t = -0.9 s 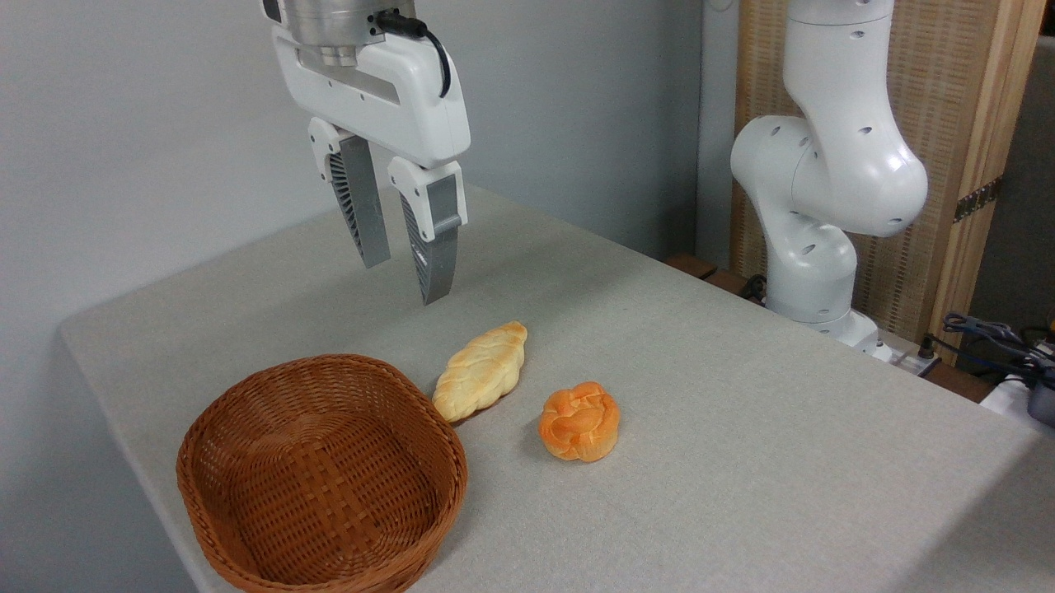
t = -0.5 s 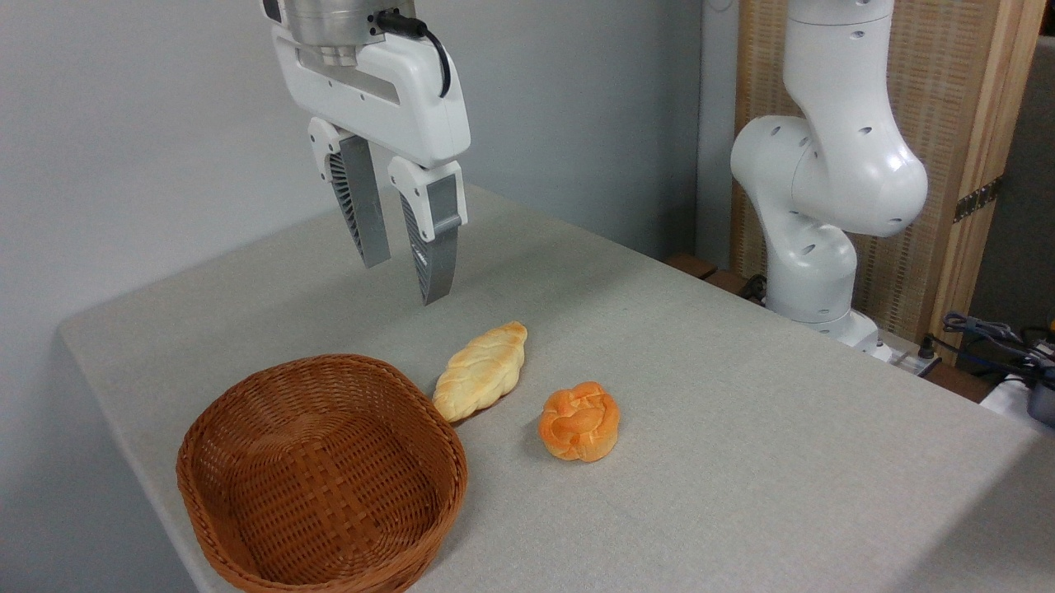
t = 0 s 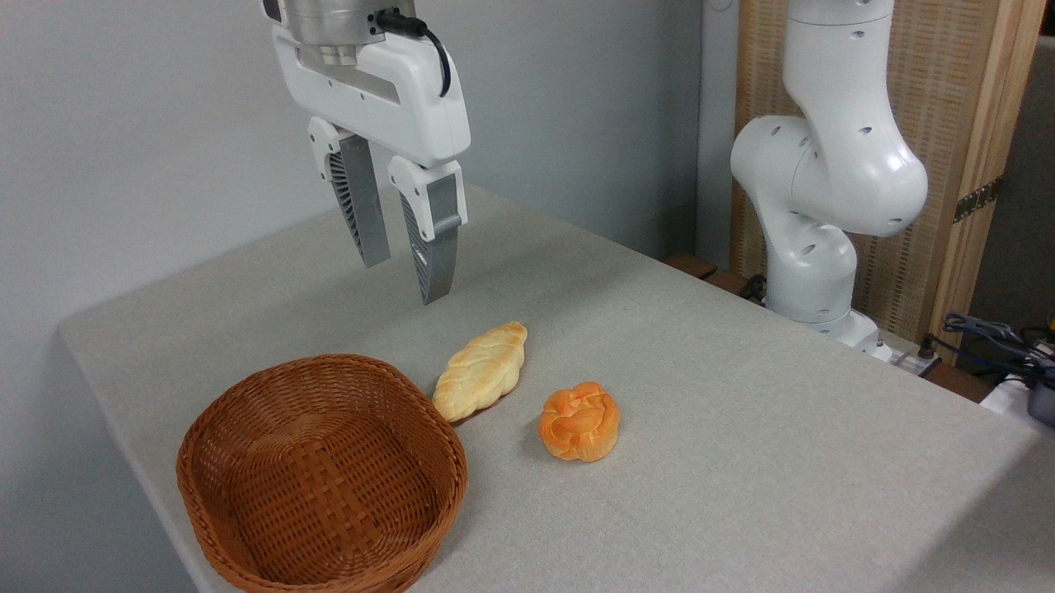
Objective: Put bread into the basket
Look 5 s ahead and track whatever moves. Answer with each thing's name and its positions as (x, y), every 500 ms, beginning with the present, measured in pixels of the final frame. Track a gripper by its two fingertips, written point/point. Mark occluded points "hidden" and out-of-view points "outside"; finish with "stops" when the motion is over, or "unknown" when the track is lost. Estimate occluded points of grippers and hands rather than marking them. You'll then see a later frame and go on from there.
long pale braided bread: (481, 371) (481, 371) (481, 371) (481, 371) (481, 371) (481, 374) (481, 373) (482, 372) (443, 375) (376, 379) (309, 384)
robot gripper: (376, 264)/(437, 298) (389, 247)/(448, 282) (433, 278)/(490, 316) (453, 321)/(504, 359) (440, 339)/(498, 372) (447, 349)/(501, 382) (454, 354)/(499, 382) (462, 358)/(495, 379) (428, 360)/(453, 378) (367, 362)/(387, 379) (306, 363)/(321, 380)

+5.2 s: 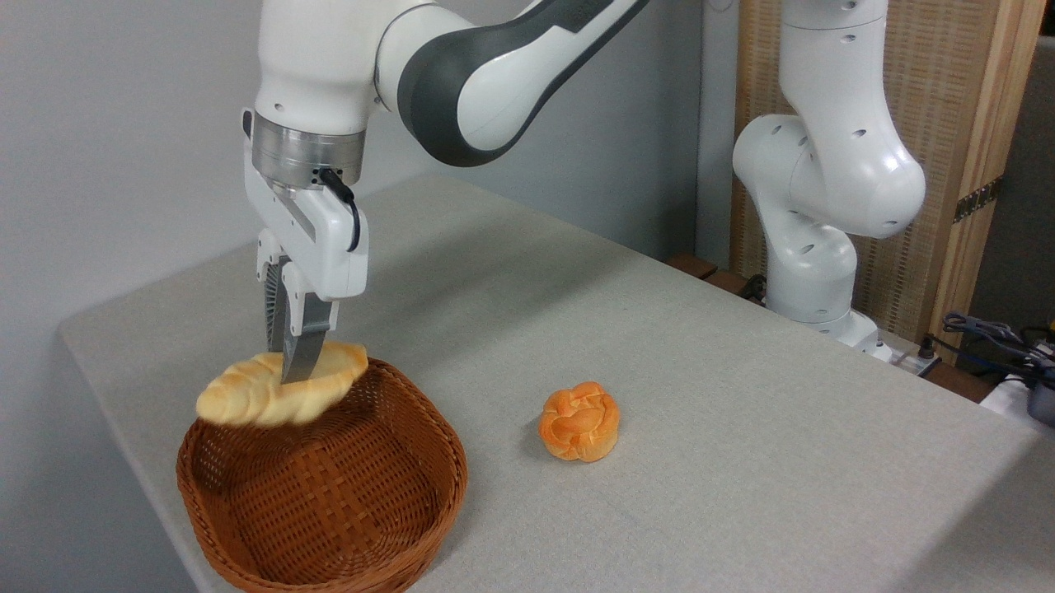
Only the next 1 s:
long pale braided bread: (282, 385) (293, 423) (295, 427)
robot gripper: (282, 364)/(295, 381) (290, 338)/(321, 381) (337, 254)/(380, 296)

